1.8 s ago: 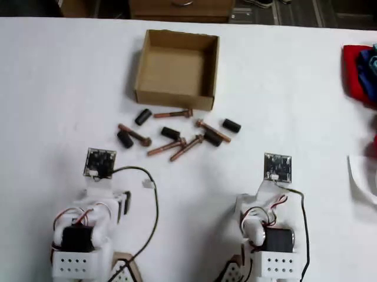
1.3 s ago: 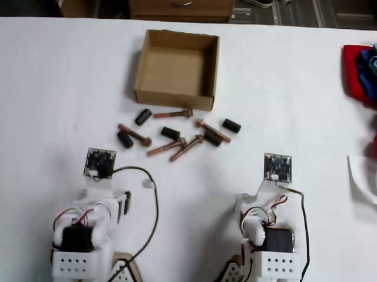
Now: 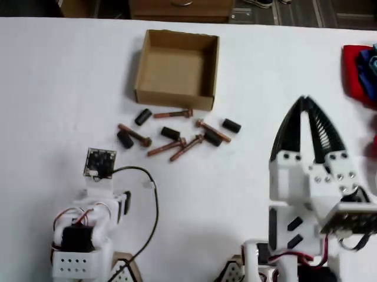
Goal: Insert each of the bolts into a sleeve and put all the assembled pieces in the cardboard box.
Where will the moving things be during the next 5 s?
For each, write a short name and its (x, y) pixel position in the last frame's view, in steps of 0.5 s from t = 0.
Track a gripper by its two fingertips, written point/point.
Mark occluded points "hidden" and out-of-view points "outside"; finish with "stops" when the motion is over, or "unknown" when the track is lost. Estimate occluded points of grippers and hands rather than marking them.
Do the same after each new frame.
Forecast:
black sleeve: (232, 126) (232, 126) (232, 126) (232, 126) hidden hidden (232, 126) (262, 156) (260, 177) stops
right gripper: (303, 96)/(308, 96) (295, 41)/(302, 40) (243, 122)/(253, 120) (236, 117)/(251, 109) (227, 129)/(239, 116) (226, 131)/(237, 119) (230, 130)/(236, 122) (259, 159)/(266, 152) (255, 180)/(263, 173) stops

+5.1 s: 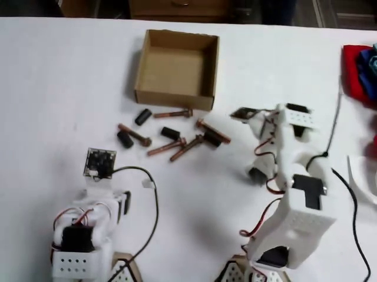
black sleeve: (259, 176) hidden hidden hidden (251, 163) (255, 170) hidden hidden hidden hidden hidden
left gripper: (99, 207)/(104, 207) (99, 207)/(104, 207) (99, 207)/(104, 207) (99, 207)/(104, 207) (99, 207)/(104, 207) (99, 207)/(104, 207) (99, 207)/(104, 207) (100, 207)/(104, 207) (84, 139)/(108, 139) (99, 133)/(115, 141) (113, 127)/(123, 143)
right gripper: (257, 182)/(265, 172) (258, 180)/(266, 170) (259, 178)/(267, 169) (258, 175)/(265, 166) (247, 166)/(255, 159) (251, 173)/(259, 165) (265, 182)/(274, 176) (265, 192)/(275, 188) stops

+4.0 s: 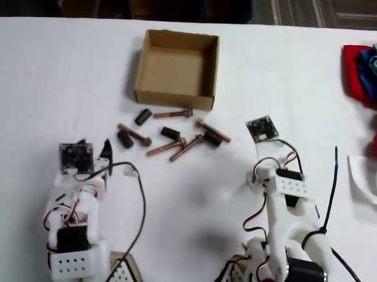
black sleeve: hidden hidden hidden hidden hidden hidden hidden (244, 120) (229, 123) (209, 126) (211, 126)
copper-coloured bolt: (135, 135) (135, 135) (135, 135) (135, 135) (135, 135) hidden hidden (158, 82) (175, 78) (196, 73) (207, 85)
black sleeve: (143, 117) hidden hidden hidden hidden hidden (135, 110) hidden hidden hidden (135, 110)
left gripper: (84, 139)/(108, 139) (99, 133)/(115, 141) (113, 127)/(123, 143) (127, 123)/(130, 144) (136, 127)/(137, 143) (132, 116)/(134, 123) (124, 93)/(129, 97) (147, 83)/(155, 87) (170, 76)/(179, 81) (191, 69)/(201, 75) (203, 81)/(213, 87)
right gripper: (265, 192)/(275, 188) (265, 192)/(275, 188) (265, 192)/(276, 188) (266, 192)/(276, 188) (266, 192)/(276, 188) (266, 192)/(276, 188) (268, 178)/(278, 176) (244, 130)/(256, 129) (222, 123)/(234, 121) (203, 128)/(215, 124) (205, 128)/(217, 123)

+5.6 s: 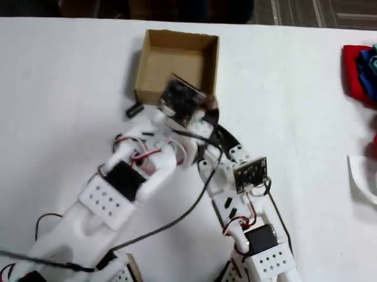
copper-coloured bolt: (210, 106) (211, 118) (215, 104) (219, 90) (218, 80) (210, 78) (202, 76) (200, 75) stops
left gripper: (205, 103)/(214, 110) (206, 113)/(214, 120) (158, 116)/(170, 122) (109, 119)/(127, 123) (79, 130)/(98, 132) (75, 151)/(94, 153) (73, 164)/(92, 165) stops
right gripper: (206, 128)/(217, 123) (205, 129)/(217, 124) (210, 109)/(221, 106) (215, 90)/(225, 88) (215, 78)/(224, 77) (206, 76)/(216, 75) (198, 75)/(207, 73) (194, 77)/(209, 73) (194, 90)/(212, 85) (200, 113)/(215, 105) (206, 137)/(218, 126)

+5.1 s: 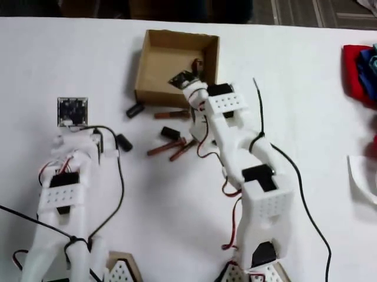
black sleeve: (213, 138) hidden hidden hidden hidden hidden hidden hidden hidden hidden (244, 149)
copper-coloured bolt: (187, 148) (187, 148) (187, 148) (187, 148) (187, 148) hidden (188, 150) (188, 150) hidden (187, 116) hidden
left gripper: (73, 164)/(92, 165) (74, 164)/(93, 165) (93, 157)/(111, 161) (162, 132)/(175, 145) (185, 133)/(196, 145) (187, 136)/(198, 146) (184, 139)/(193, 148) (188, 141)/(194, 145) (186, 136)/(192, 140) (187, 106)/(194, 110) (180, 98)/(188, 103)
right gripper: (207, 142)/(219, 130) (210, 141)/(218, 132) (229, 137)/(238, 130) (292, 145)/(302, 144) (309, 167)/(319, 168) (312, 169)/(322, 171) (314, 170)/(324, 171) (314, 170)/(324, 171) (304, 176)/(314, 177) (283, 176)/(294, 177) (238, 150)/(250, 149)

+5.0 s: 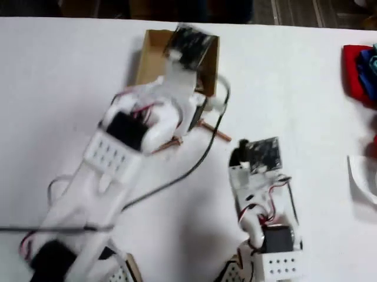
black sleeve: (244, 149) (219, 141) (218, 128) (217, 125) (216, 127) hidden (213, 131) (218, 135) hidden hidden hidden
copper-coloured bolt: hidden (188, 88) (203, 81) (209, 77) (215, 93) (214, 108) (213, 119) (219, 131) (213, 117) (196, 90) (183, 68)
left gripper: (180, 98)/(188, 103) (183, 86)/(193, 90) (197, 77)/(208, 83) (204, 74)/(215, 79) (211, 88)/(221, 94) (209, 104)/(220, 111) (197, 111)/(213, 122) (143, 96)/(165, 102) (106, 102)/(129, 102) (97, 135)/(118, 134) (90, 161)/(108, 159)
right gripper: (238, 150)/(250, 149) (213, 141)/(225, 137) (212, 128)/(224, 124) (211, 127)/(223, 122) (210, 128)/(223, 123) (210, 128)/(222, 124) (208, 130)/(220, 125) (212, 134)/(225, 131) (206, 119)/(218, 117) (191, 90)/(202, 89) (179, 68)/(189, 66)

